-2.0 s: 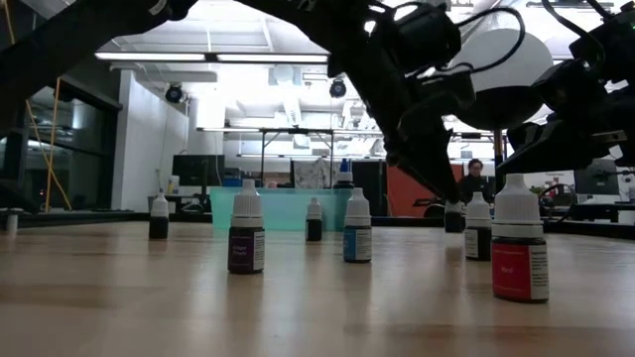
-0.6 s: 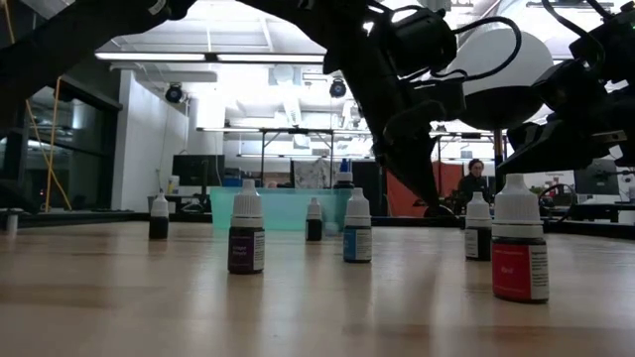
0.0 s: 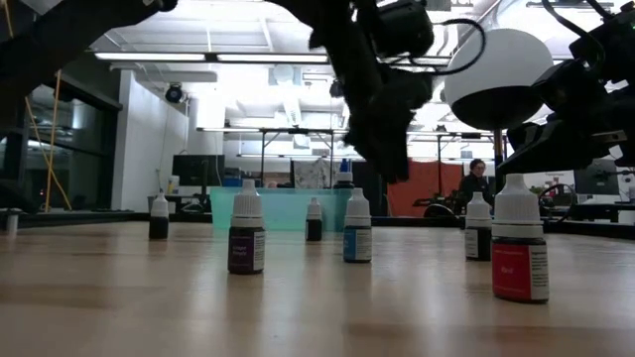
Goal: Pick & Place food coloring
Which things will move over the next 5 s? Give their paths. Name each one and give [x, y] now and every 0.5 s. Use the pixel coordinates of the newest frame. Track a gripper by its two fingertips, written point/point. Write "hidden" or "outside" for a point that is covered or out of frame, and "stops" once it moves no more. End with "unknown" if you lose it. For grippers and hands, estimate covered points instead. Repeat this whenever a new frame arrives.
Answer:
left black gripper: [391, 183]/[406, 181] [345, 158]/[367, 154] [324, 158]/[339, 155] [303, 158]/[311, 156] [272, 154]/[277, 153] [245, 174]/[253, 170] [241, 186]/[247, 183] [239, 196]/[245, 188] [237, 205]/[243, 193] [240, 206]/[246, 196] [238, 211]/[244, 202]

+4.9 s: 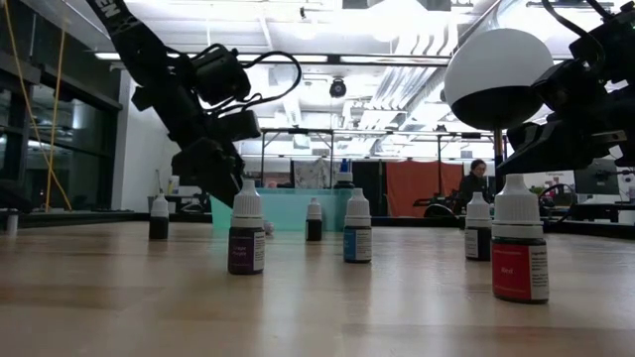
dark food coloring bottle with white cap: hidden hidden hidden [271, 129] [288, 150] [312, 181] [316, 196] [316, 203] hidden hidden hidden
left black gripper: [238, 211]/[244, 201] [239, 211]/[243, 205] [253, 176]/[257, 171] [267, 140]/[271, 137] [289, 147]/[293, 145] [313, 179]/[317, 177] [317, 195]/[321, 192] [317, 202]/[321, 200] [317, 206]/[322, 204] [314, 202]/[324, 198] [309, 174]/[321, 170]

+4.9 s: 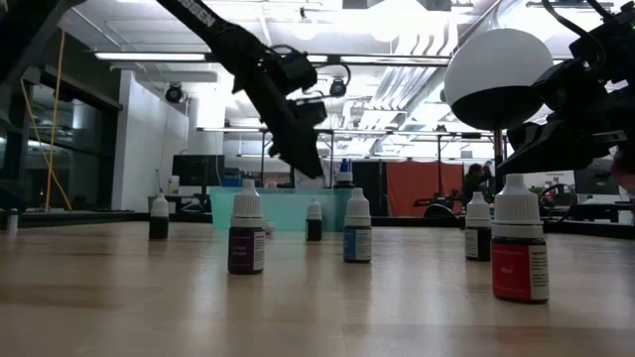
left black gripper: [313, 179]/[324, 177] [296, 153]/[308, 146] [279, 127]/[292, 115] [269, 120]/[285, 107] [263, 125]/[284, 115] [262, 128]/[285, 120] [263, 127]/[286, 119] [280, 142]/[302, 134] [294, 172]/[317, 165] [265, 191]/[290, 190] [258, 209]/[285, 211]

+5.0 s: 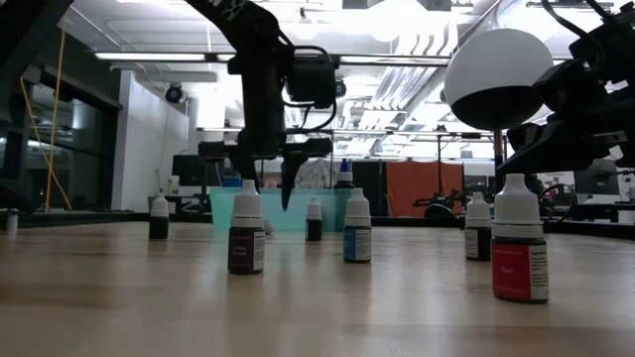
dark food coloring bottle with white cap: [267, 228] [267, 228] [267, 228] [267, 228] [283, 215] [299, 201] [315, 183] [321, 156] [315, 148] [305, 157] [302, 174]
left black gripper: [258, 209]/[285, 211] [255, 216]/[284, 218] [252, 219]/[280, 221] [256, 231]/[284, 234] [276, 218]/[299, 220] [296, 206]/[314, 205] [315, 186]/[329, 184] [326, 154]/[335, 151] [319, 145]/[326, 141] [309, 152]/[315, 148] [306, 169]/[312, 166]

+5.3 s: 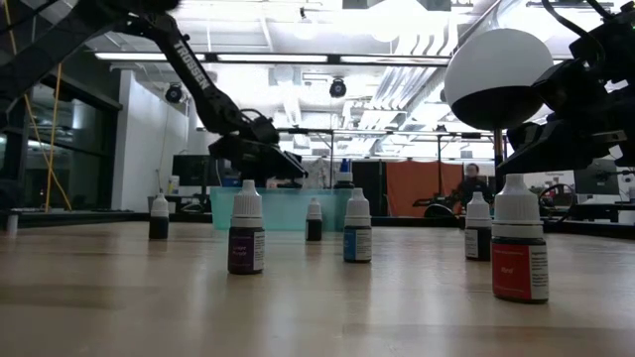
dark food coloring bottle with white cap: [299, 180] [302, 180] [305, 179] [309, 180] [318, 189] [323, 192] [304, 200] [307, 195] [304, 193] [301, 199] [302, 205]
left black gripper: [303, 178]/[309, 175] [306, 176]/[312, 173] [309, 175]/[315, 172] [313, 176]/[319, 172] [321, 184]/[327, 180] [326, 186]/[332, 182] [307, 195]/[313, 191] [310, 190]/[316, 186] stops

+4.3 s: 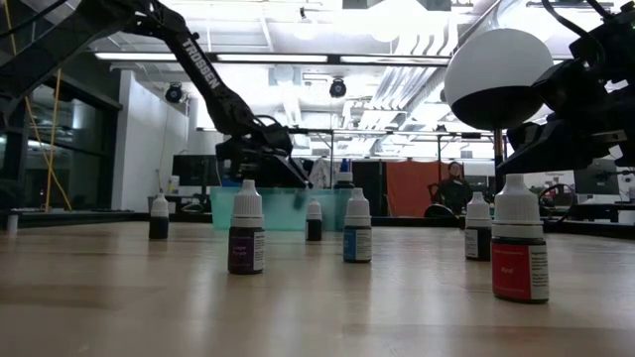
dark food coloring bottle with white cap: [301, 197] [302, 203] [303, 208] [304, 213] stops
left black gripper: [305, 189]/[313, 186] [306, 189]/[314, 186] [307, 189]/[315, 186] [308, 189]/[316, 185] [315, 183]/[322, 179] [326, 167]/[332, 163] [331, 155]/[337, 151] [330, 149]/[337, 144] [318, 141]/[325, 136] [289, 152]/[297, 149] [260, 163]/[269, 161]

